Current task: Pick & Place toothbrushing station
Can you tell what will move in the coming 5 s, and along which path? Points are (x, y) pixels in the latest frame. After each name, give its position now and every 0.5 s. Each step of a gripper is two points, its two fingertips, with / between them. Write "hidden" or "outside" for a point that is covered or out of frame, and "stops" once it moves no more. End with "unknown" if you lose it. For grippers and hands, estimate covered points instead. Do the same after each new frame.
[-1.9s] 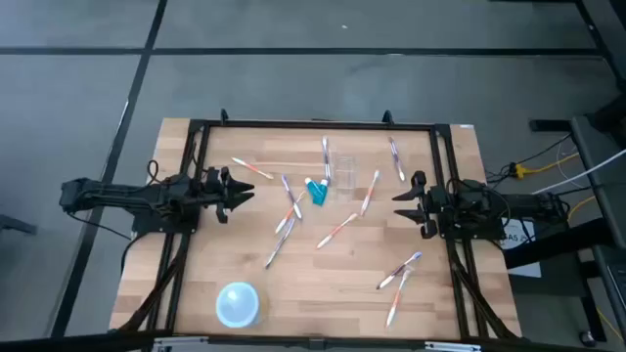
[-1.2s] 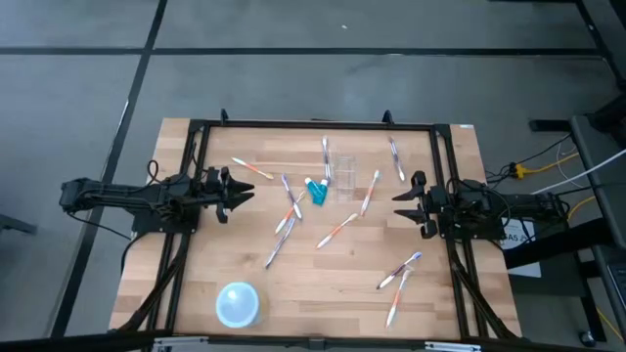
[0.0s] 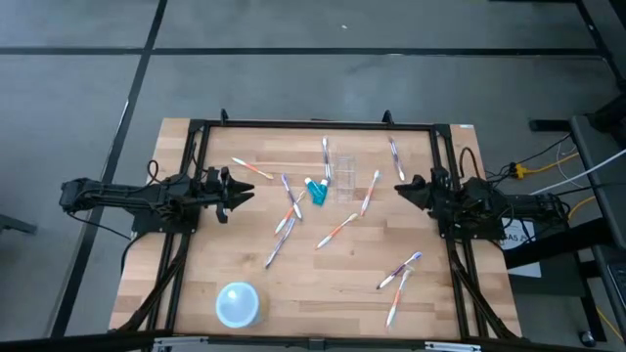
orange and white toothbrush: (370, 193) (370, 193) (370, 193) (370, 193) (370, 193) (370, 193) (370, 193) (370, 193) (369, 190) (367, 178) (361, 142)
robot's left gripper: (255, 188)/(255, 194) (251, 175)/(251, 179) (195, 159)/(187, 167) (206, 128)/(203, 137) (231, 121)/(236, 126) (238, 134)/(241, 140) (240, 140)/(242, 146) (240, 139)/(242, 145) (240, 137)/(242, 143) (240, 137)/(243, 142) (253, 142)/(257, 148)
robot's right gripper: (398, 191)/(394, 187) (439, 172)/(429, 167) (503, 174)/(492, 156) (425, 144)/(427, 137) (388, 190)/(397, 190) (370, 196)/(380, 198) (372, 178)/(381, 181) (369, 182)/(379, 184) (373, 180)/(377, 181) (367, 168)/(368, 169) (364, 122)/(365, 122)

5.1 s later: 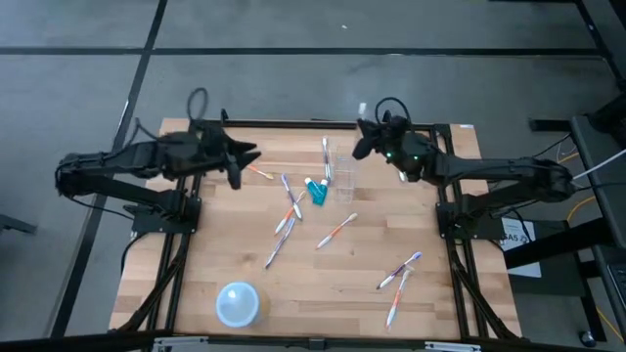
orange and white toothbrush: (359, 133) (349, 129) (345, 130) (346, 138) (345, 155) (348, 153) (348, 159) (349, 159) (346, 158) stops
robot's left gripper: (258, 148)/(262, 155) (261, 164)/(265, 170) (264, 180)/(269, 186) (270, 193)/(275, 198) (270, 191)/(275, 197) (270, 193)/(275, 198) (269, 189)/(274, 195) stops
robot's right gripper: (357, 119)/(358, 118) (346, 113)/(346, 113) (341, 120)/(342, 119) (342, 128)/(342, 127) (337, 148)/(338, 146) (341, 143)/(345, 137) (348, 153)/(352, 147) (359, 140)/(365, 136) (372, 158)/(378, 156) (362, 166)/(366, 166) (353, 163)/(356, 163)

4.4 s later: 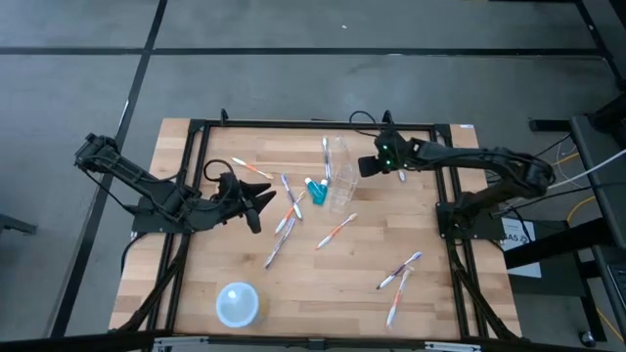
robot's left gripper: (272, 185)/(277, 192) (271, 188)/(276, 194) (270, 188)/(275, 194) (275, 192)/(281, 194) (292, 187)/(303, 185) (302, 188)/(312, 183) (301, 180)/(310, 173) (300, 181)/(310, 175) (312, 184)/(322, 178) (313, 186)/(319, 183) (313, 184)/(317, 183)
robot's right gripper: (364, 167)/(367, 166) (354, 165)/(358, 165) (355, 160)/(359, 160) (369, 150)/(371, 149) (377, 159)/(379, 157) (375, 165)/(377, 163) (375, 167)/(375, 165) stops

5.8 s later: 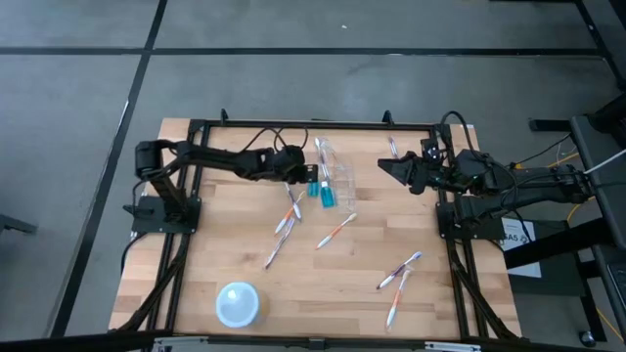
teal toothpaste tube: (313, 184) (313, 183) (314, 184) (313, 180) (312, 176) (316, 174) (338, 181) (349, 191) (345, 186) (342, 181) (342, 181)
robot's left gripper: (308, 176)/(311, 176) (303, 171)/(312, 171) (311, 174)/(319, 176) (308, 174)/(316, 175) (308, 171)/(312, 172) (315, 151)/(320, 153) (349, 171)/(351, 175) (357, 168)/(359, 173) (353, 160)/(355, 164) (351, 164)/(353, 168) (346, 166)/(349, 171)
robot's right gripper: (378, 164)/(378, 162) (379, 164)/(378, 161) (379, 164)/(378, 161) (380, 168)/(378, 165) (380, 168)/(379, 166) (382, 166)/(380, 162) (382, 168)/(381, 164) (385, 174)/(383, 170) stops

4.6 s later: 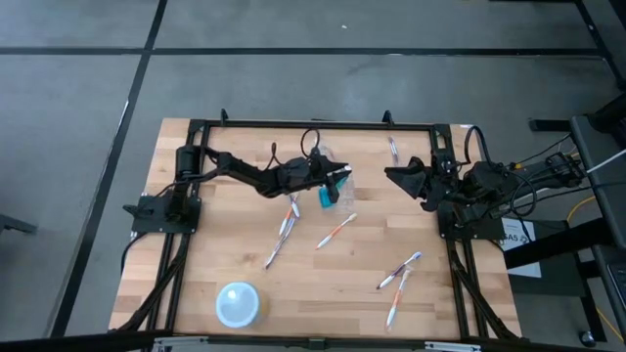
teal toothpaste tube: (324, 195) (323, 195) (322, 195) (322, 195) (322, 195) (322, 195) (322, 195) (322, 196) (318, 197) (330, 172) (340, 165)
robot's left gripper: (348, 165)/(351, 169) (344, 163)/(349, 171) (343, 162)/(349, 171) (298, 184)/(305, 186) (310, 185)/(317, 185) (311, 183)/(320, 183) (313, 182)/(322, 182) (317, 188)/(325, 189) (317, 187)/(321, 188) (335, 159)/(338, 162) (348, 155)/(349, 159)
robot's right gripper: (387, 175)/(385, 170) (387, 177)/(385, 173) (389, 181)/(386, 176) (390, 183)/(388, 178) (396, 182)/(393, 175) (398, 184)/(395, 177) (398, 184)/(395, 177) (402, 186)/(398, 178) (404, 185)/(400, 178) (405, 184)/(401, 177) (405, 179)/(401, 174)

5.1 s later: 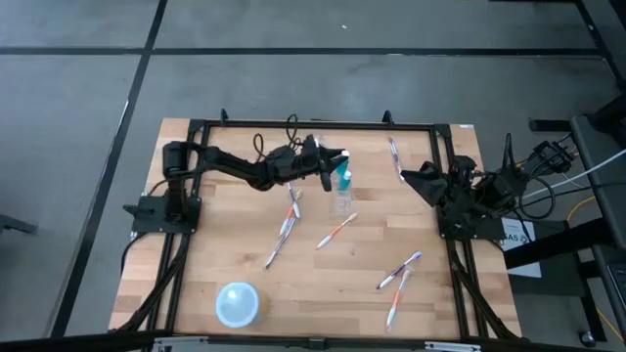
teal toothpaste tube: (342, 163) (338, 170) (338, 175) (339, 182) (340, 189) stops
purple and white toothbrush: (292, 196) (292, 196) (292, 196) (292, 196) (292, 196) (292, 196) (292, 196) (293, 194) (297, 186) (327, 187) (353, 189)
robot's left gripper: (346, 152)/(348, 156) (340, 161)/(343, 165) (340, 163)/(342, 167) (338, 165)/(343, 171) (327, 155)/(335, 163) (269, 173)/(275, 174) (278, 165)/(284, 165) (283, 175)/(291, 176) (303, 158)/(303, 158) (333, 166)/(333, 166) (361, 175)/(361, 175)

